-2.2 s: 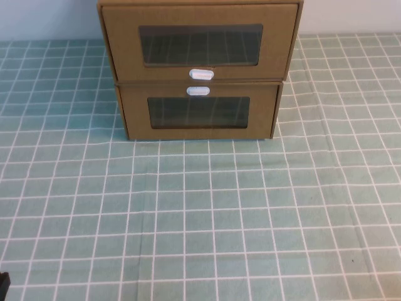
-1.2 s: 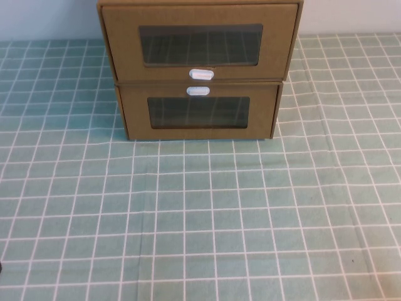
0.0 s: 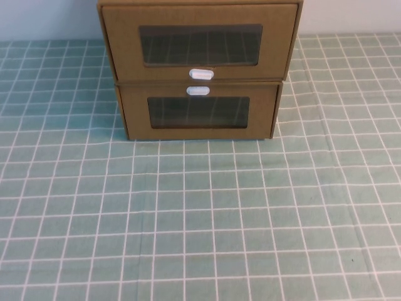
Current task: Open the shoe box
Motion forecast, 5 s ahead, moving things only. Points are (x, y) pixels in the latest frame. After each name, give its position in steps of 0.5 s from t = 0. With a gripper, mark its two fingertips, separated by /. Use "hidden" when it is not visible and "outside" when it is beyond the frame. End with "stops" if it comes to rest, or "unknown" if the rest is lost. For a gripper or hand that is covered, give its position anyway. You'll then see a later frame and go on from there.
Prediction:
brown cardboard shoe box drawer: (200, 39) (200, 39) (201, 40) (202, 44) (203, 46) (205, 48) (205, 49) (205, 48) (205, 48) (204, 58) (207, 85)
left gripper: outside outside outside (135, 16)/(134, 27) (197, 1)/(196, 7) (207, 0)/(206, 6) (208, 1)/(207, 7) (208, 1)/(207, 7) (208, 1)/(207, 7) (207, 0)/(206, 4) (206, 0)/(205, 4)
right gripper: outside outside outside (290, 127)/(293, 121) (244, 146)/(248, 134) (218, 124)/(224, 106) (205, 111)/(209, 97) (203, 98)/(206, 87) (202, 86)/(205, 78) (202, 107)/(206, 100) (205, 163)/(209, 156)

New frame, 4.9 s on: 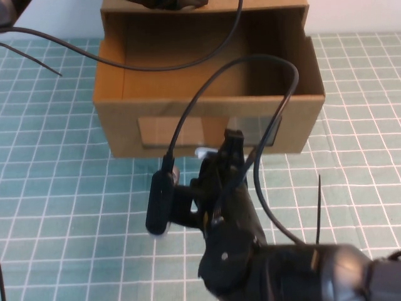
brown cardboard shoe box drawer: (208, 83) (202, 93) stops
left gripper: (207, 0)/(206, 4) (202, 0)/(201, 4) (200, 0)/(199, 6) outside outside (32, 168)/(41, 174) (7, 180)/(18, 186) outside outside (13, 274)/(21, 277) (9, 275)/(18, 278)
right gripper: (206, 159)/(209, 152) (204, 179)/(208, 172) (191, 183)/(197, 164) (252, 172)/(258, 154) outside outside outside outside outside outside outside

